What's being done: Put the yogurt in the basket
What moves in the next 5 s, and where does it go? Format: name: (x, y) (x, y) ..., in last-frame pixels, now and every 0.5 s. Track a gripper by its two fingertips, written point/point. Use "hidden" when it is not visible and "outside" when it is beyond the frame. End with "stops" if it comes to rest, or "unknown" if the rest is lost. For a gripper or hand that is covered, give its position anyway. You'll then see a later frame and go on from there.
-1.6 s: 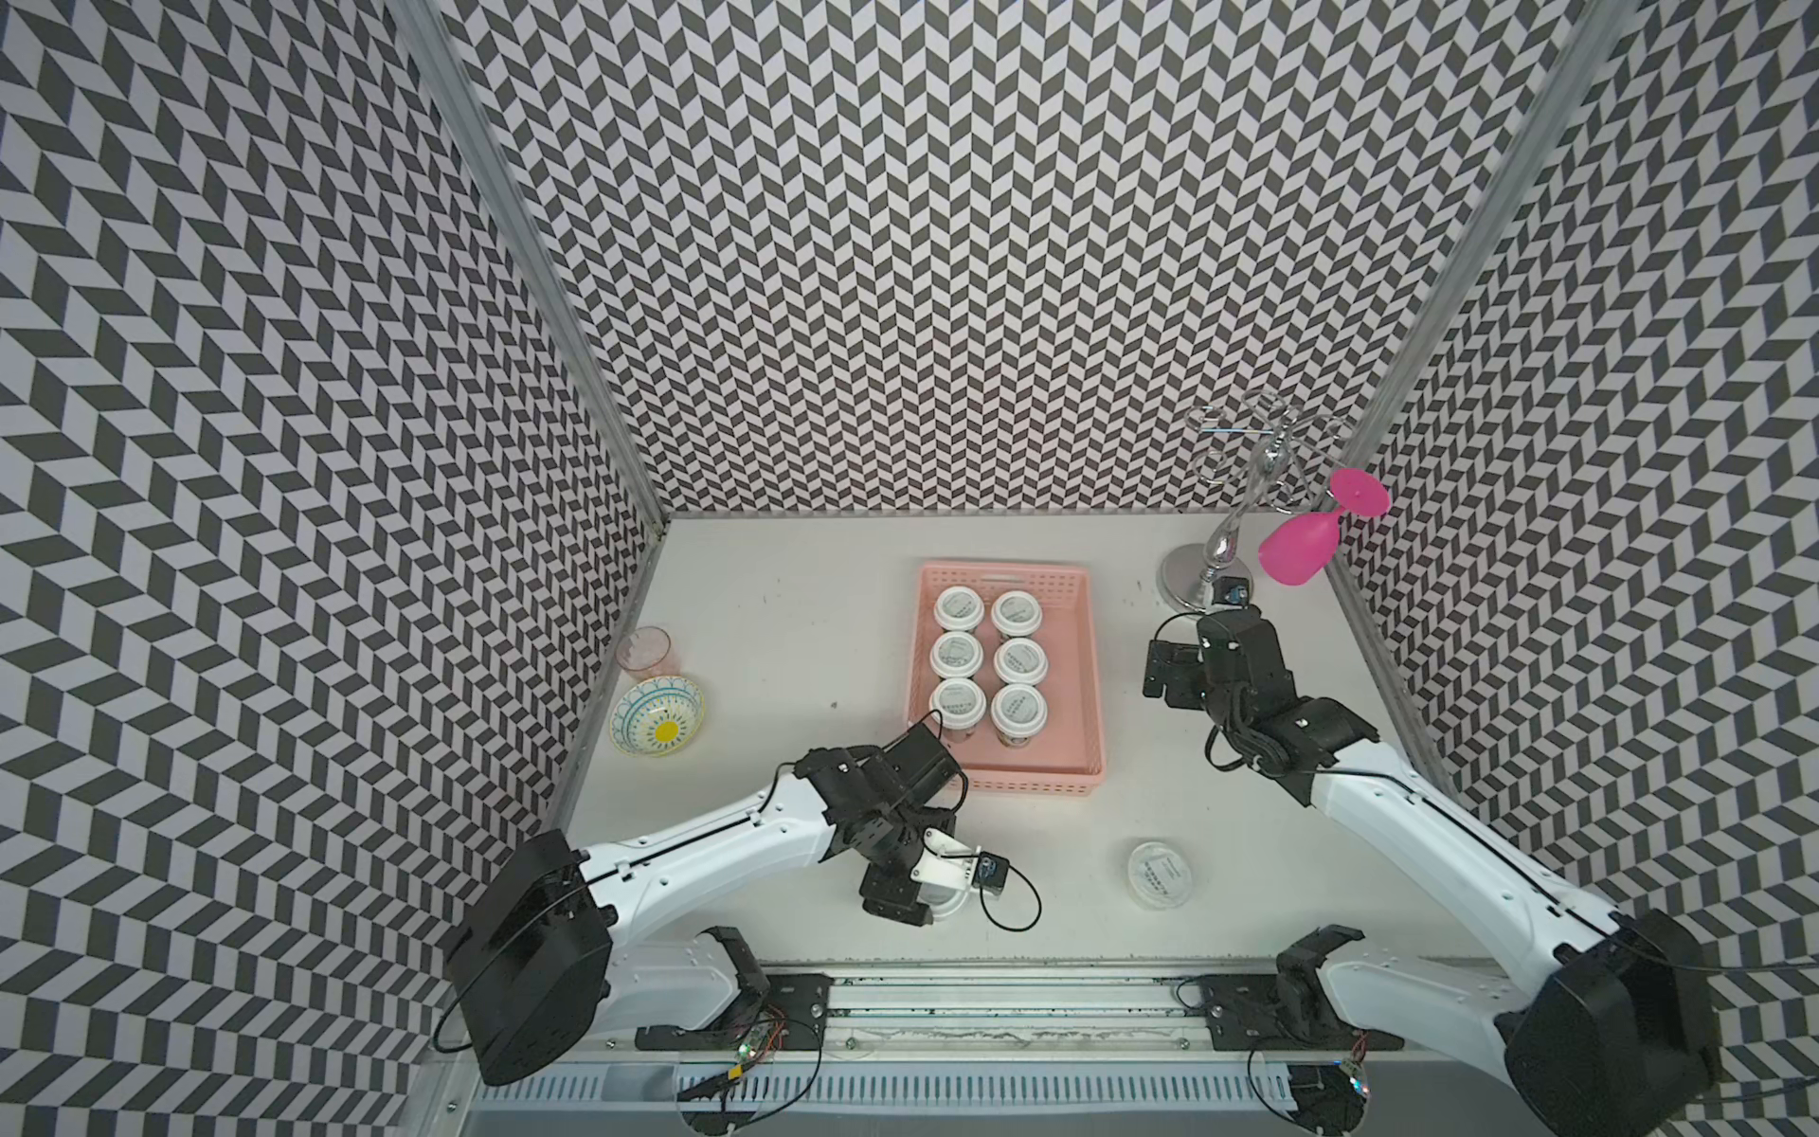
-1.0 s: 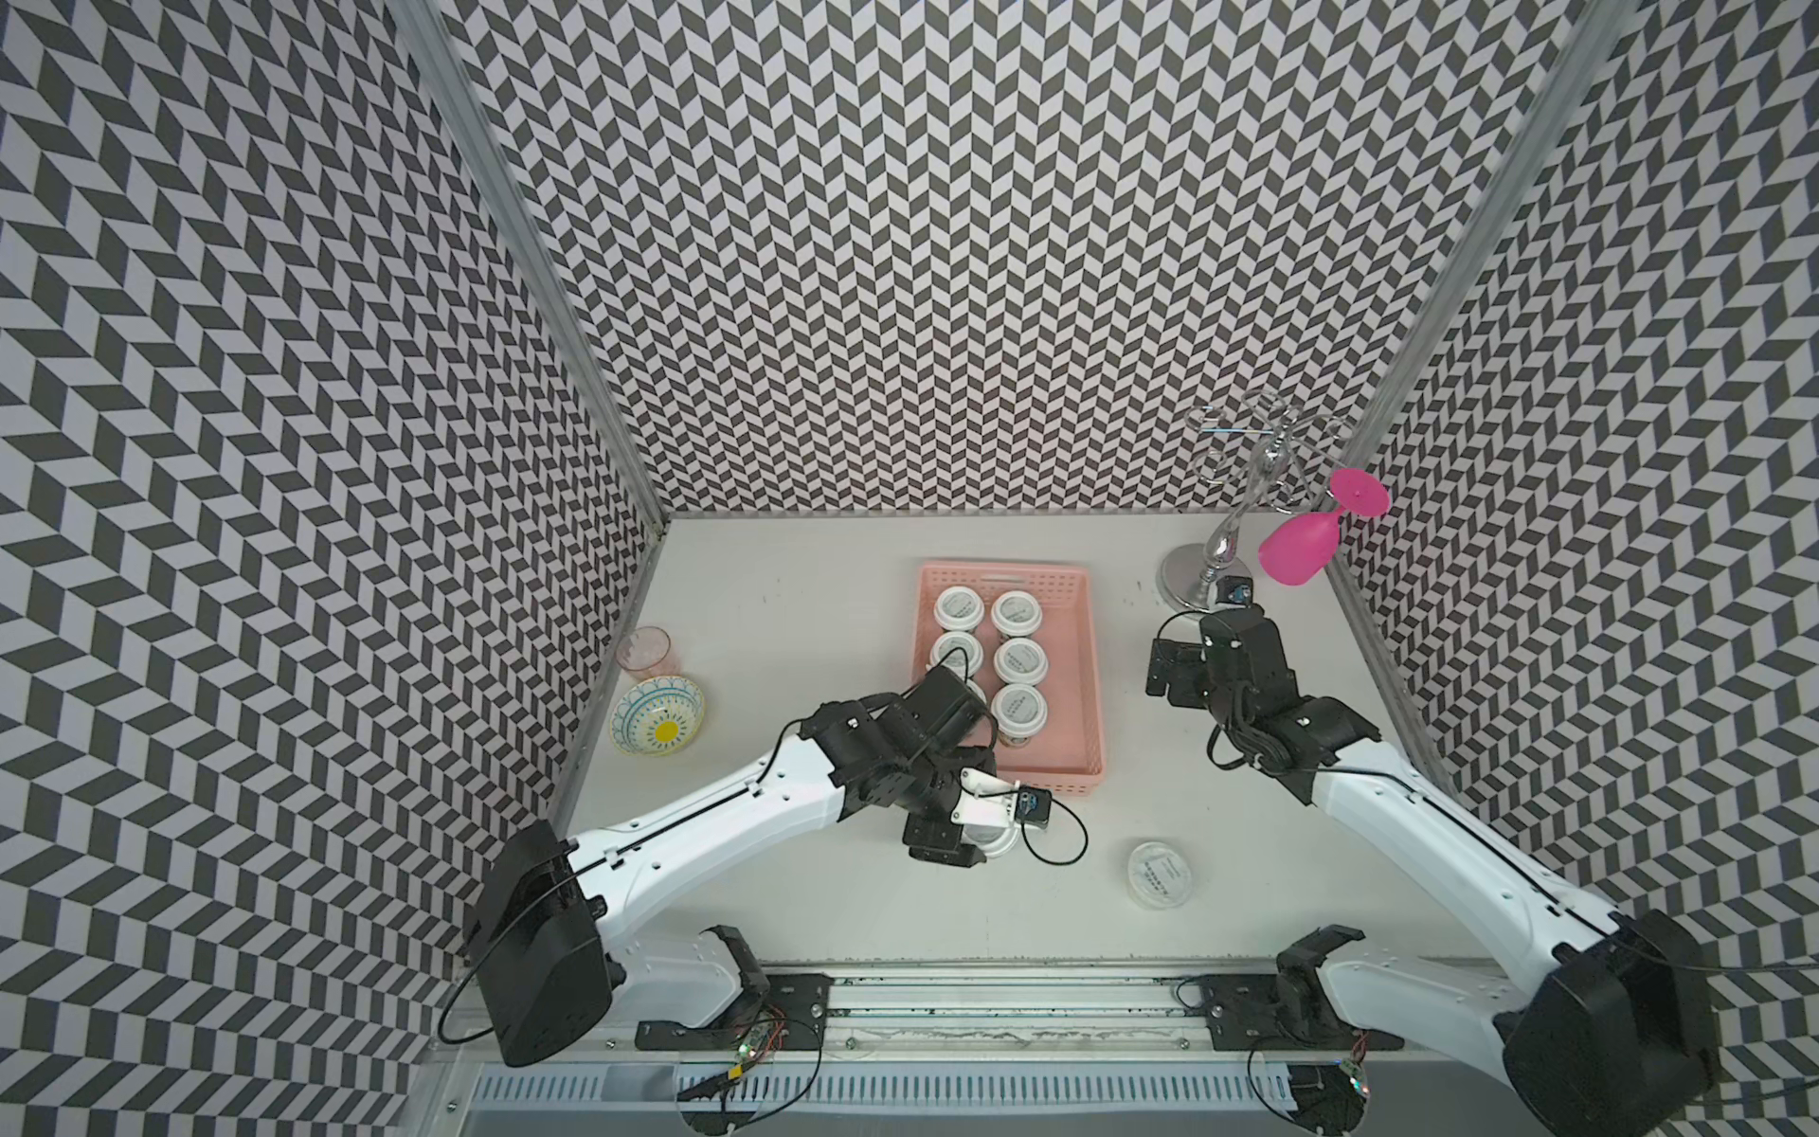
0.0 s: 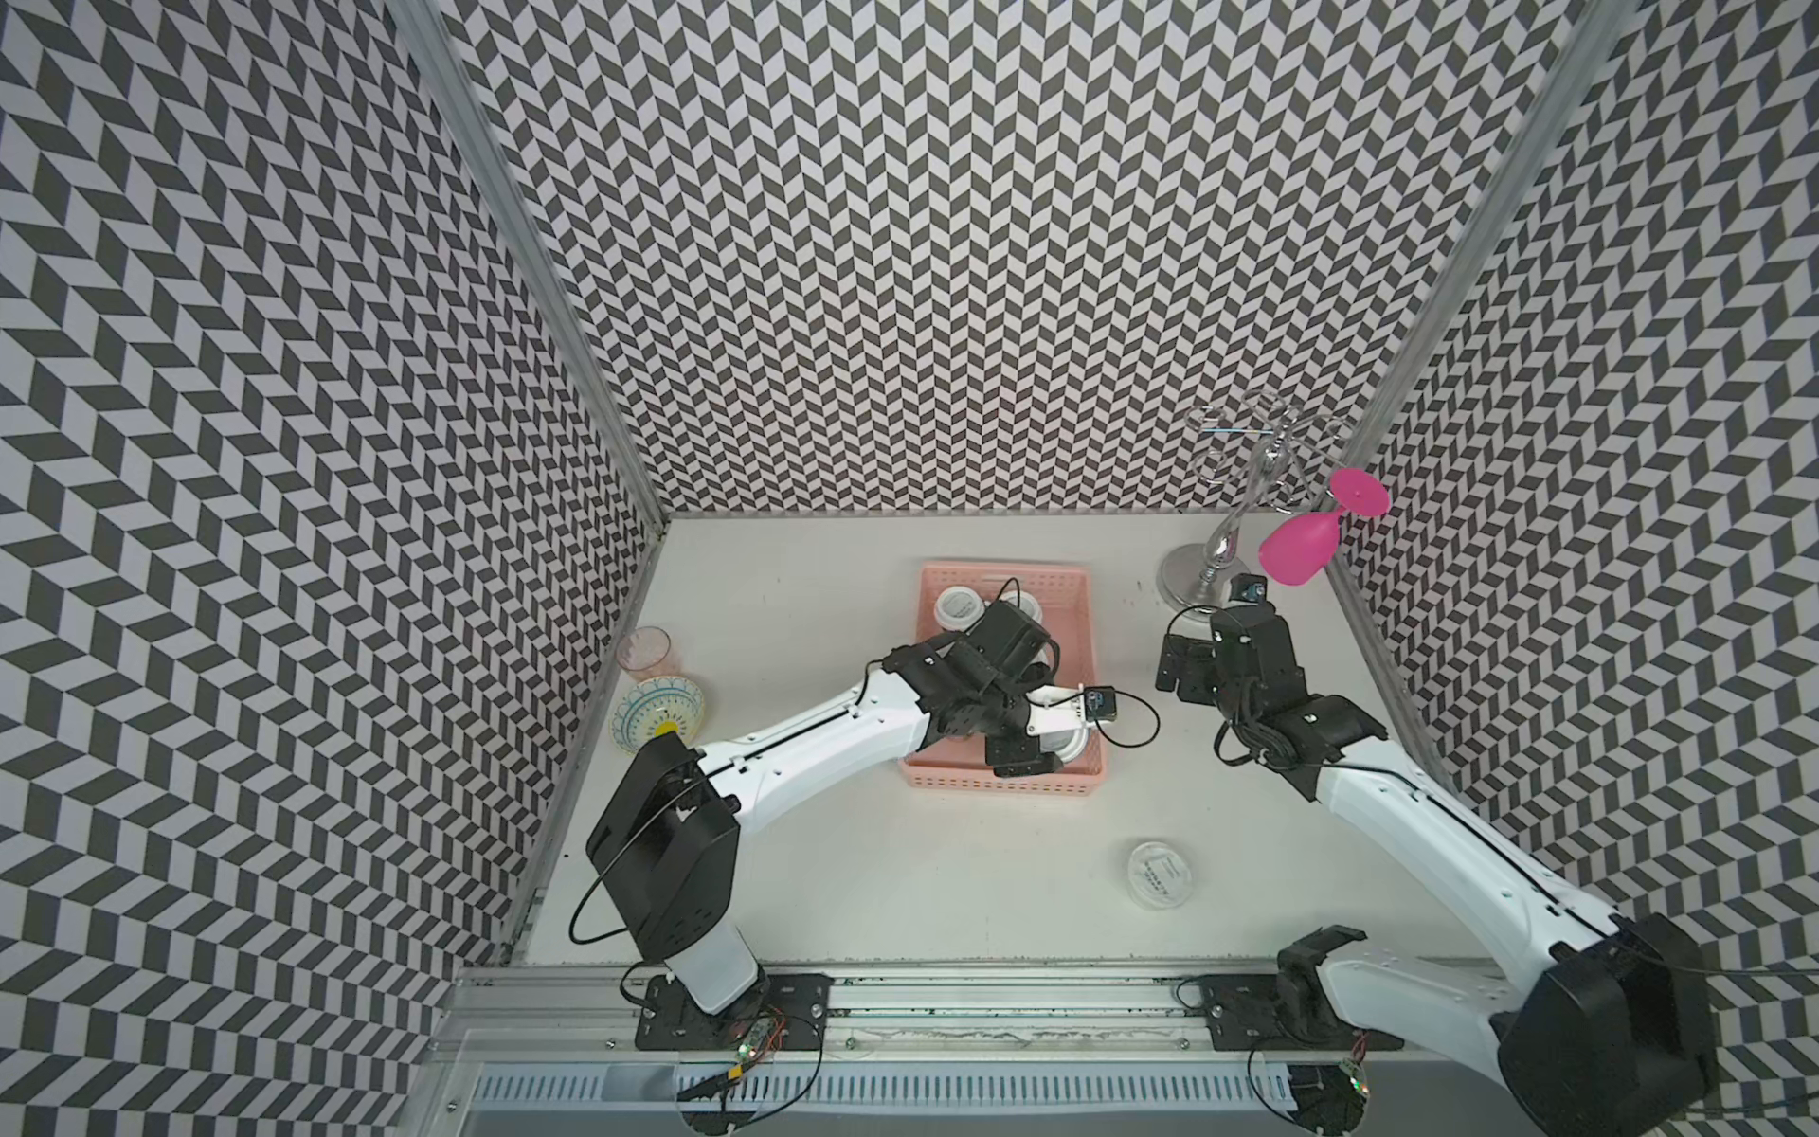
robot's left gripper: (1057, 705)/(1060, 765) (1067, 708)/(1069, 764) (1069, 711)/(1071, 765) (1072, 712)/(1073, 765) (1068, 718)/(1067, 773) (1069, 713)/(1067, 777) (1076, 690)/(1075, 759) (1059, 635)/(1072, 711) (972, 567)/(1020, 632) (879, 555)/(941, 600) (806, 558)/(871, 583)
robot's right gripper: (1169, 645)/(1246, 654) (1170, 644)/(1247, 654) (1171, 644)/(1248, 654) (1183, 633)/(1261, 646) (1183, 636)/(1261, 650) (1182, 636)/(1261, 650) (1181, 636)/(1259, 649) (1178, 640)/(1255, 653) (1169, 686)/(1241, 702) (1133, 771)/(1205, 785) (1138, 824)/(1212, 840)

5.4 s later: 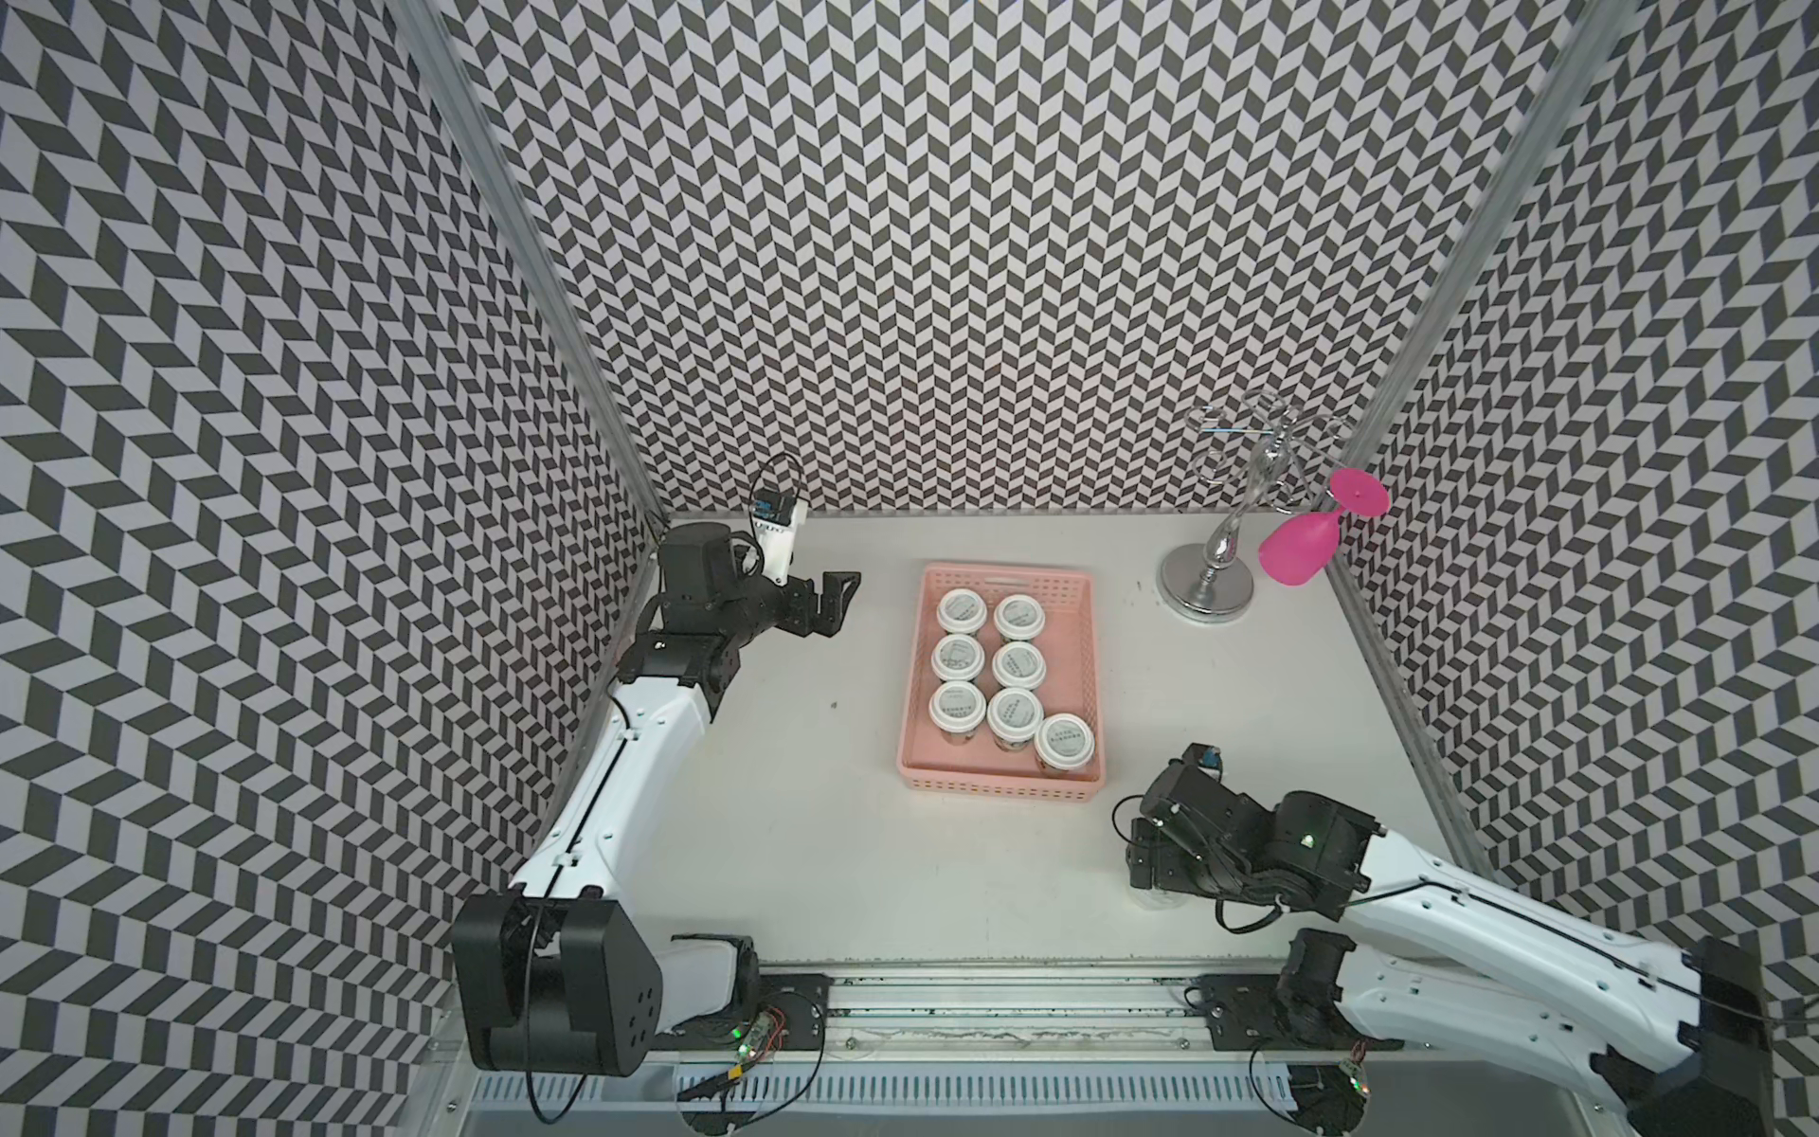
robot's right gripper: (1129, 857)/(1203, 866) (1125, 875)/(1203, 878) (1121, 876)/(1195, 878) (1128, 881)/(1195, 882) (1129, 880)/(1194, 881) (1124, 842)/(1189, 844) (1129, 757)/(1197, 760) (1096, 676)/(1160, 671) (1051, 691)/(1108, 681) stops

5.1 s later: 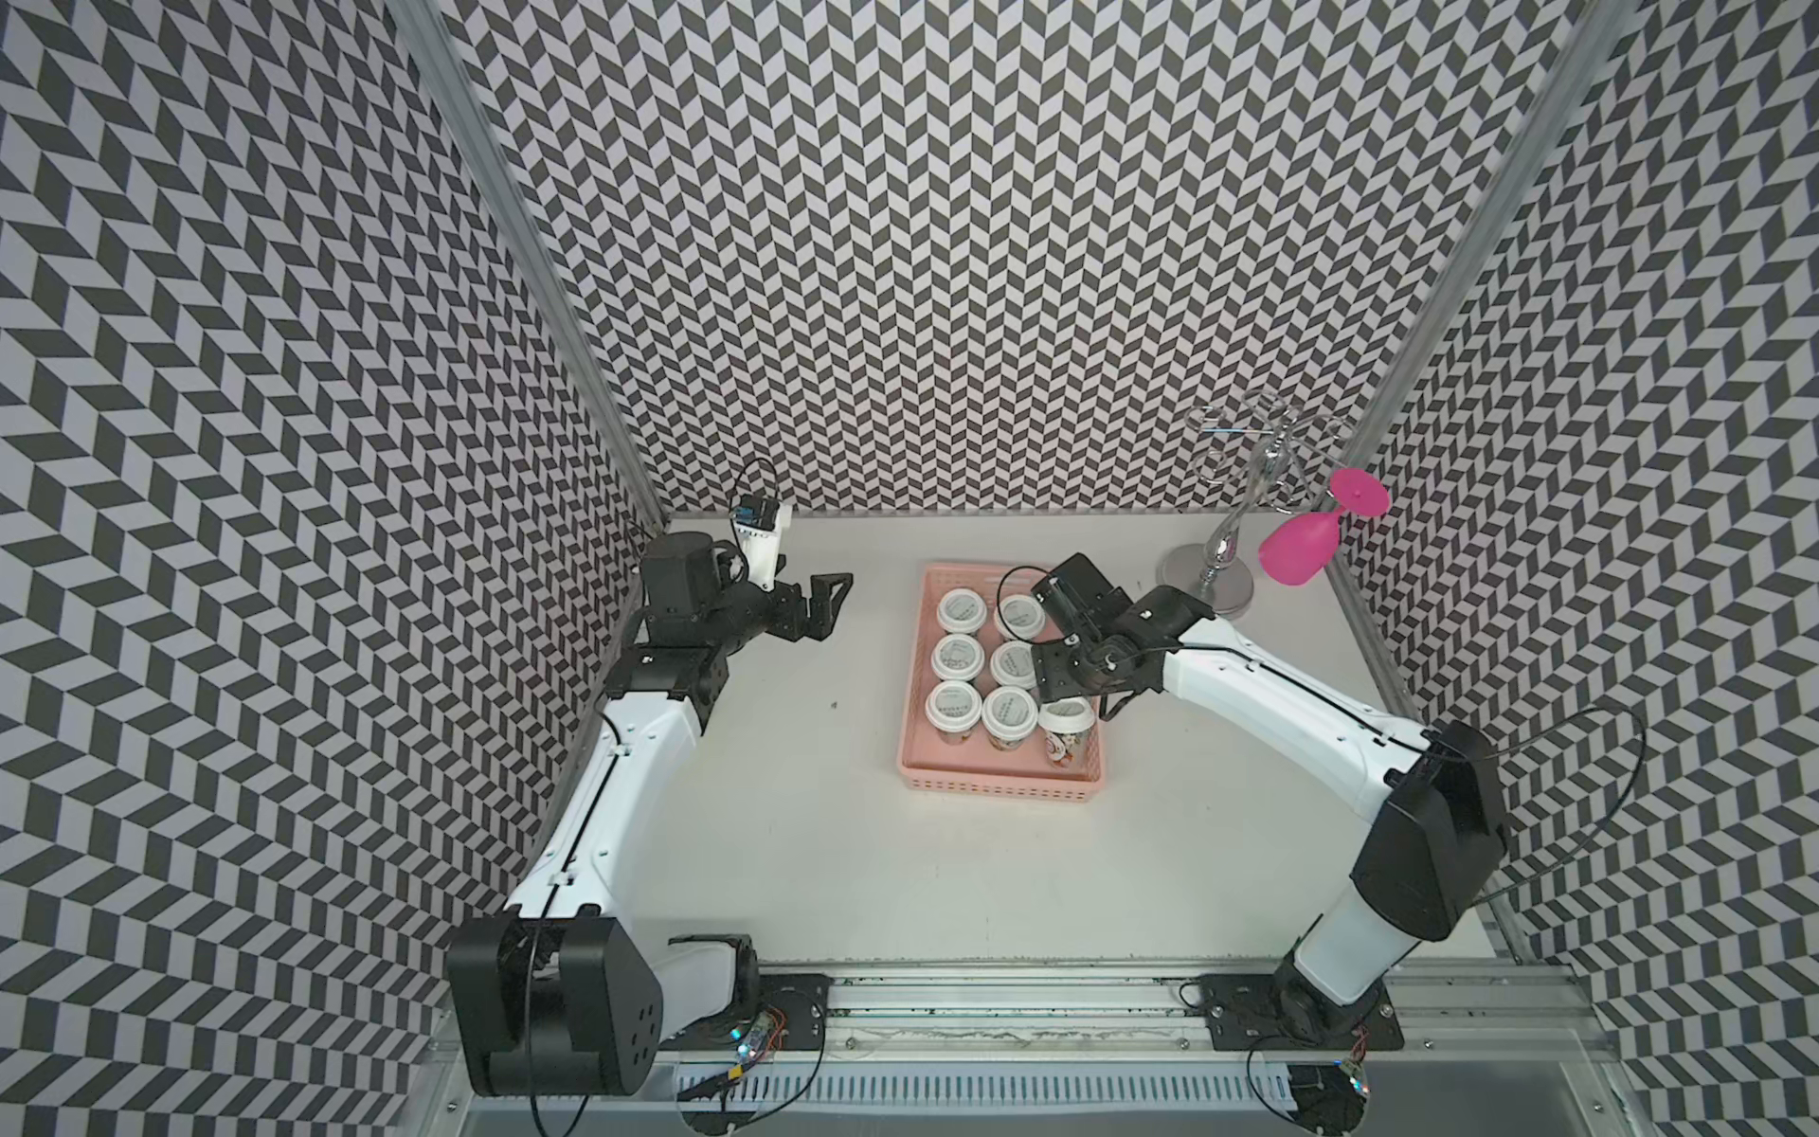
robot's right gripper: (1045, 676)/(1101, 667) (1060, 694)/(1116, 685) (1046, 734)/(1101, 721) (1044, 754)/(1098, 740) (1038, 762)/(1091, 747) (1034, 769)/(1086, 753) (1025, 769)/(1083, 751) (1038, 726)/(1095, 712) stops

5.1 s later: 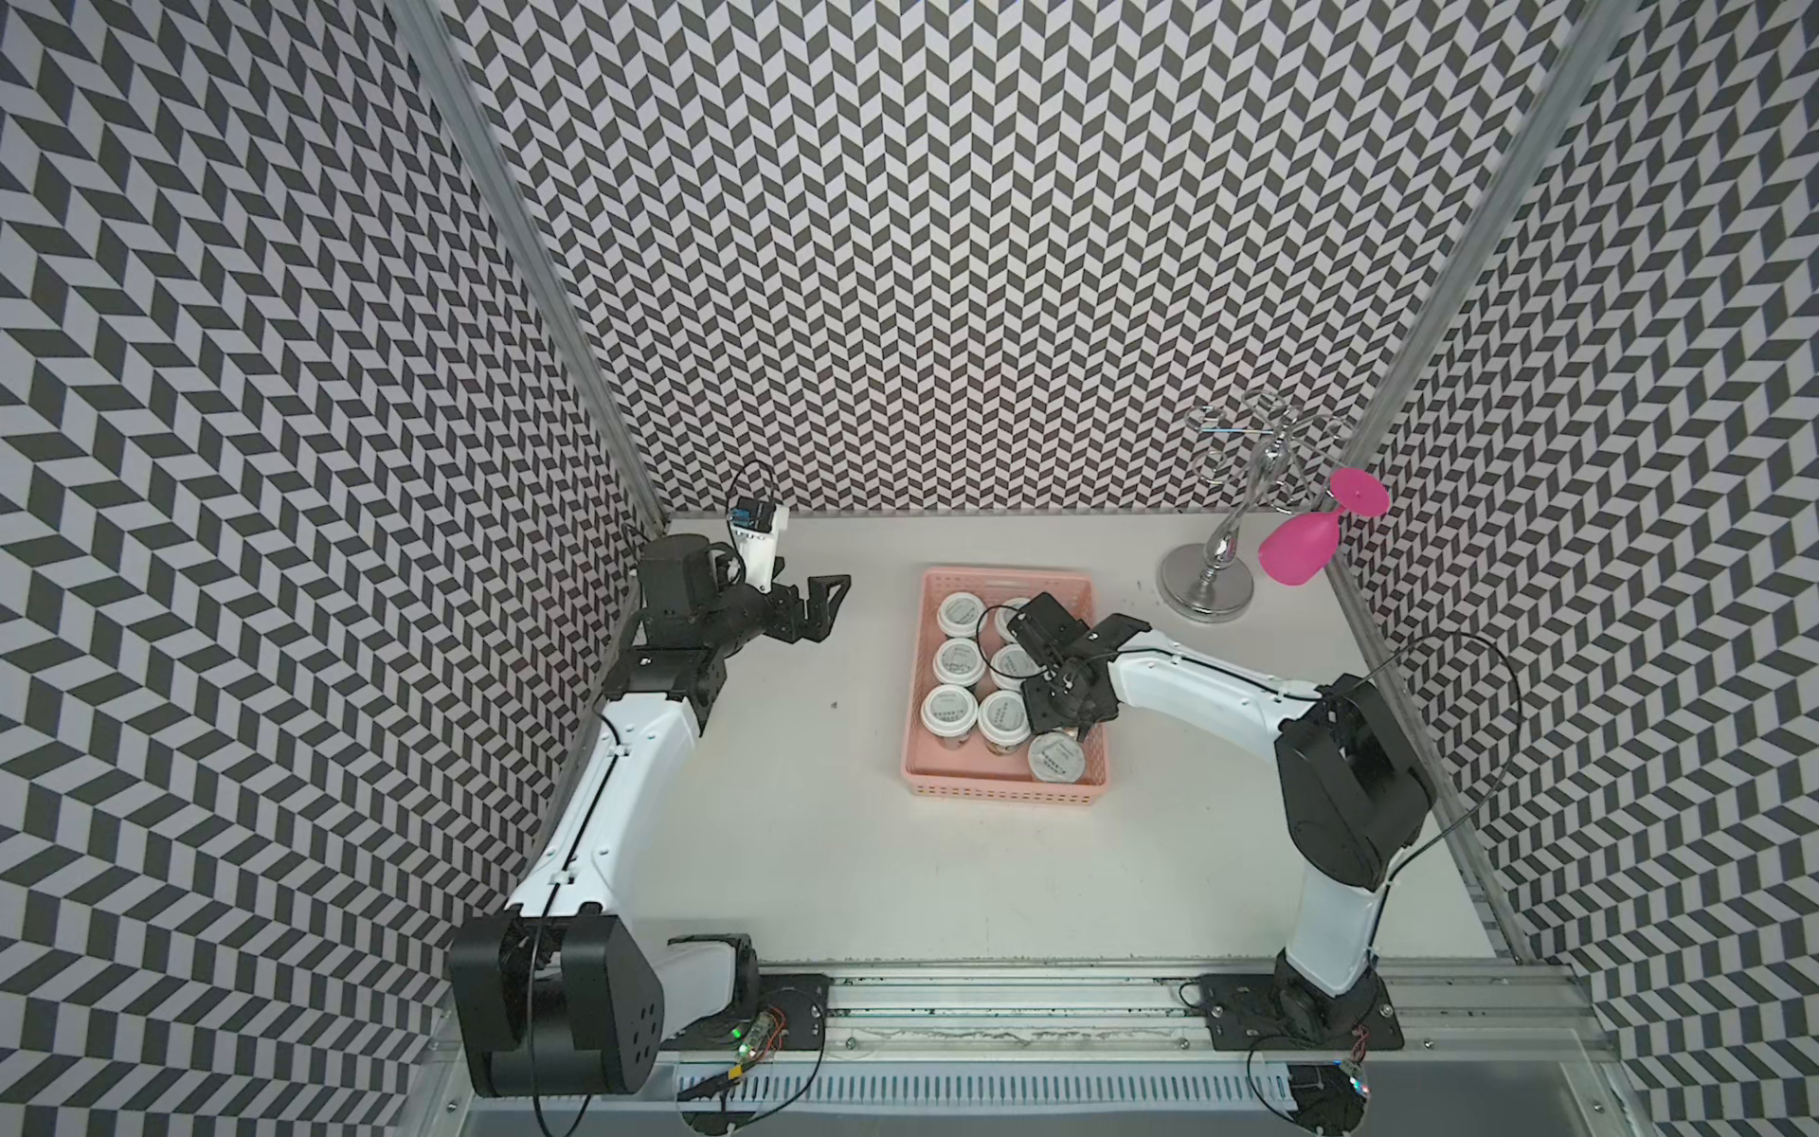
robot's right gripper: (1038, 715)/(1082, 706) (1035, 714)/(1079, 706) (1040, 713)/(1082, 706) (1045, 701)/(1087, 695) (1042, 708)/(1086, 705) (1044, 711)/(1084, 711) (1047, 708)/(1087, 708) (1053, 689)/(1092, 691) (1048, 700)/(1092, 701) (1051, 706)/(1092, 705) (1060, 639)/(1102, 640)

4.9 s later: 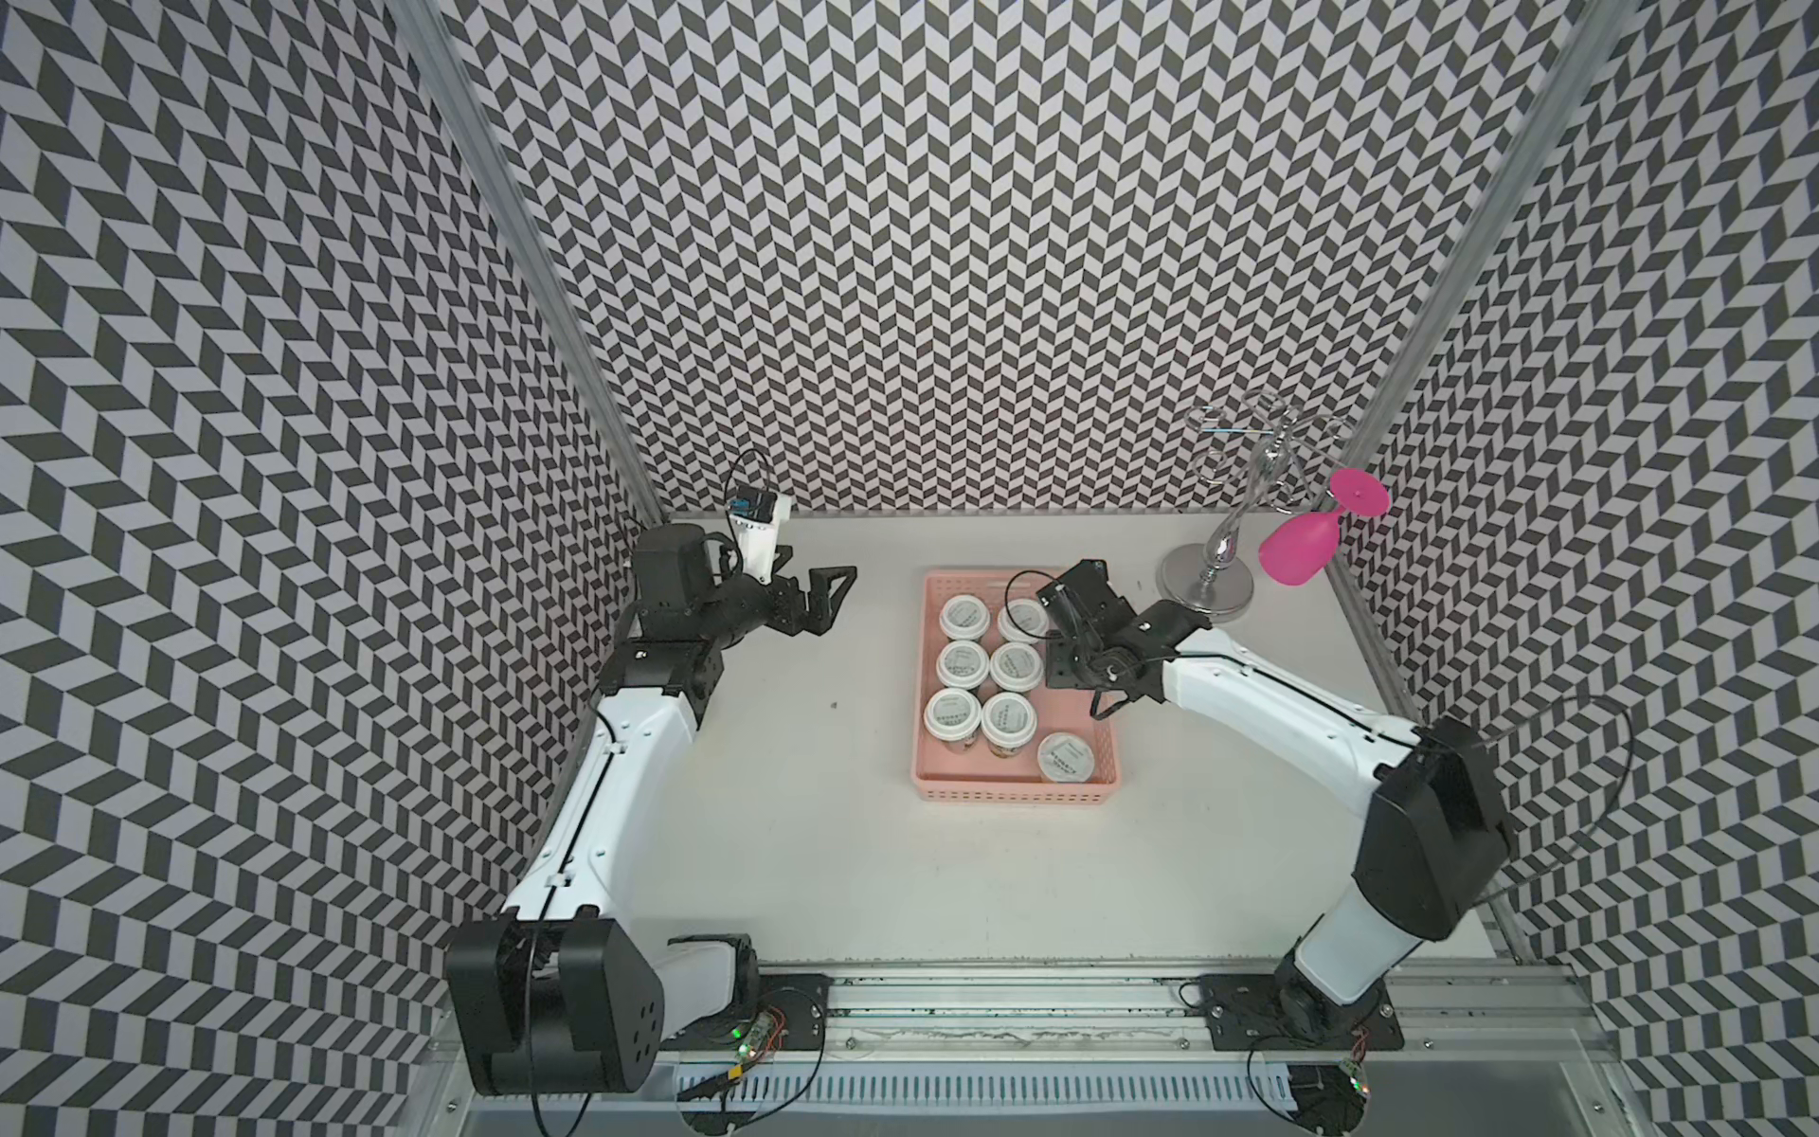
white yogurt cup: hidden (1123, 580) (1082, 586) (1069, 590) (1070, 593) (1070, 594) (1072, 595) (1072, 585) (1084, 591) (1106, 638) (1100, 669)
robot's left gripper: (793, 551)/(855, 572) (863, 539)/(903, 563) (973, 515)/(983, 558) (1030, 551)/(1026, 593) (1062, 573)/(1057, 611) (1064, 578)/(1060, 610) (1063, 581)/(1061, 606) (1059, 576)/(1058, 601) (1073, 563)/(1095, 600) (1102, 624)/(1116, 674) (1092, 639)/(1100, 687)
robot's right gripper: (1055, 659)/(1097, 659) (1107, 587)/(1141, 589) (1078, 580)/(1084, 583) (1070, 590)/(1065, 593) (1068, 592)/(1062, 595) (1068, 594)/(1061, 597) (1068, 593)/(1061, 597) (1083, 582)/(1078, 589) (1204, 561)/(1247, 570) (1222, 638)/(1290, 652) (1231, 649)/(1308, 663)

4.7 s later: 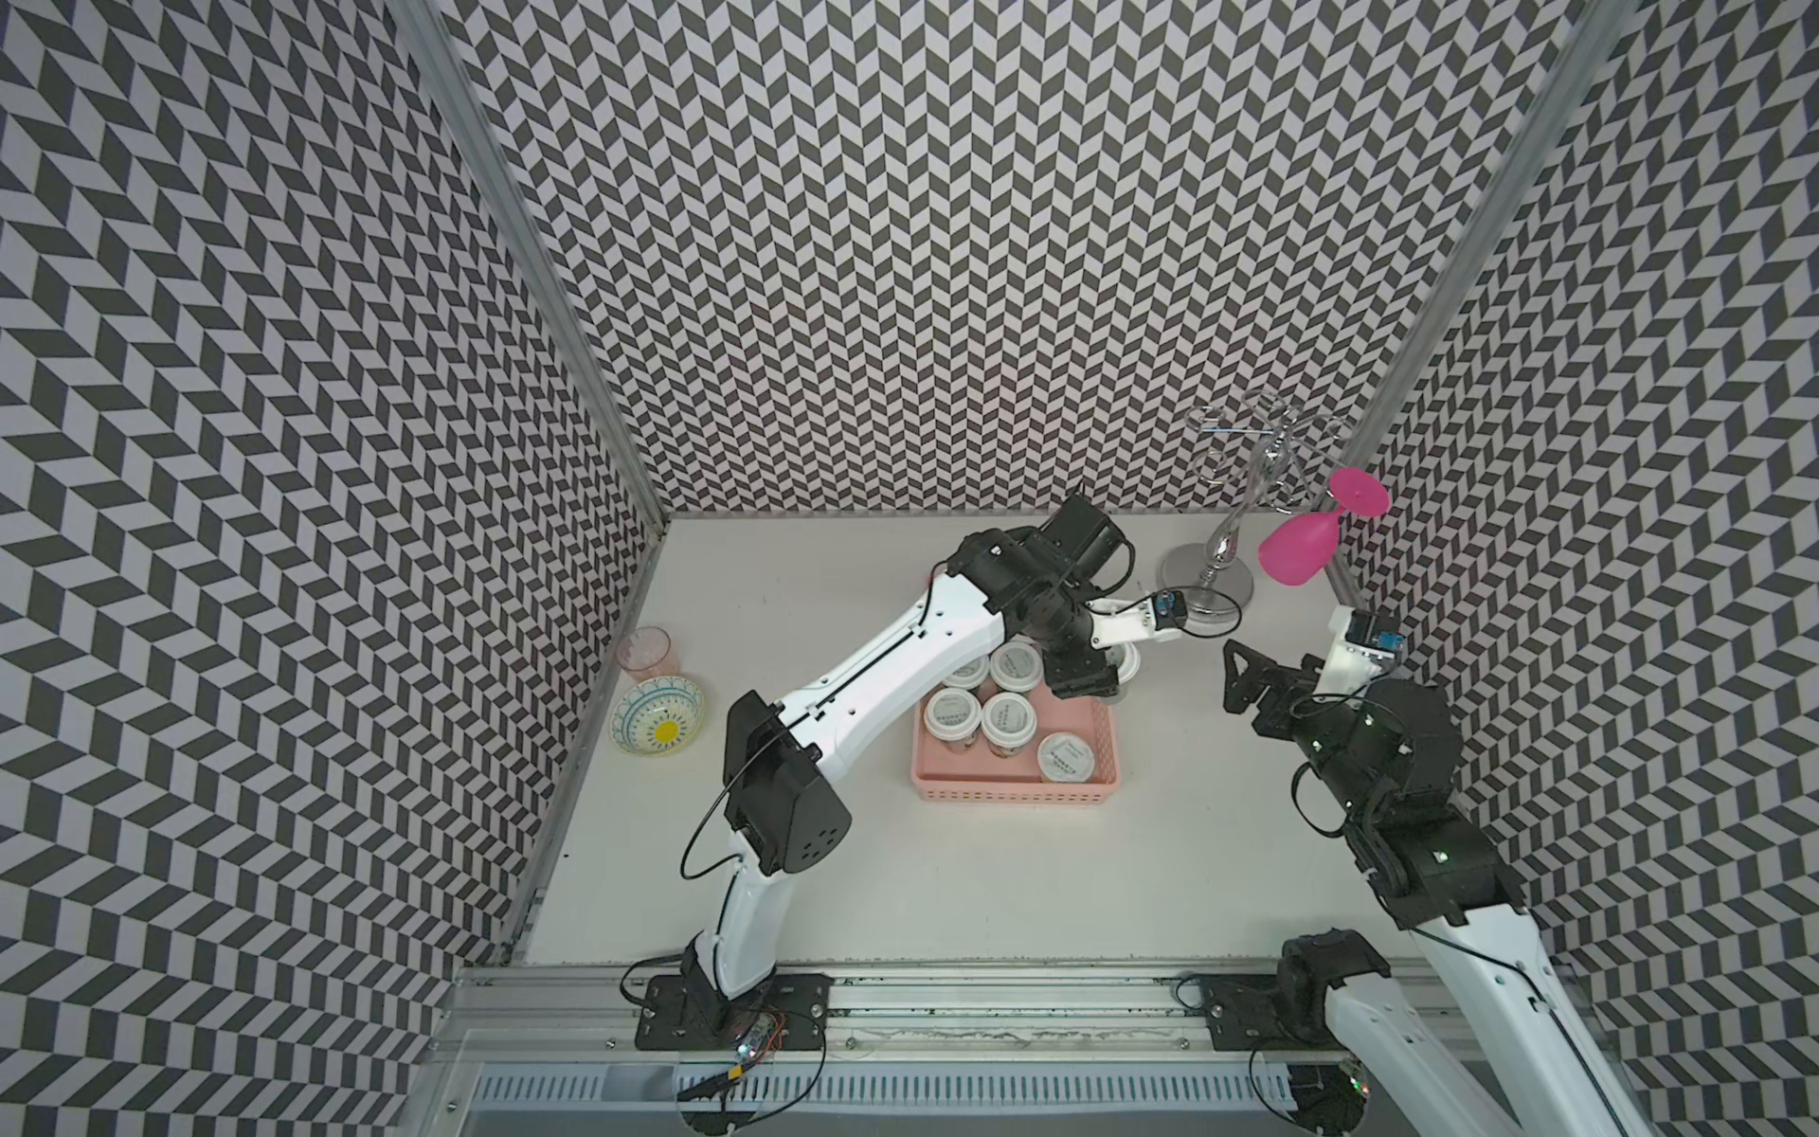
white yogurt cup: (1114, 662) (1091, 674) (1080, 685) (1077, 688) stops
robot's left gripper: (1104, 640)/(1112, 690) (1086, 653)/(1092, 699) (1076, 669)/(1083, 713) (1069, 668)/(1078, 711) (1073, 665)/(1084, 709) (1066, 673)/(1077, 720) (1067, 670)/(1081, 726) (1080, 641)/(1097, 710) (976, 519)/(1025, 580) (777, 581)/(848, 605) (760, 670)/(829, 681)

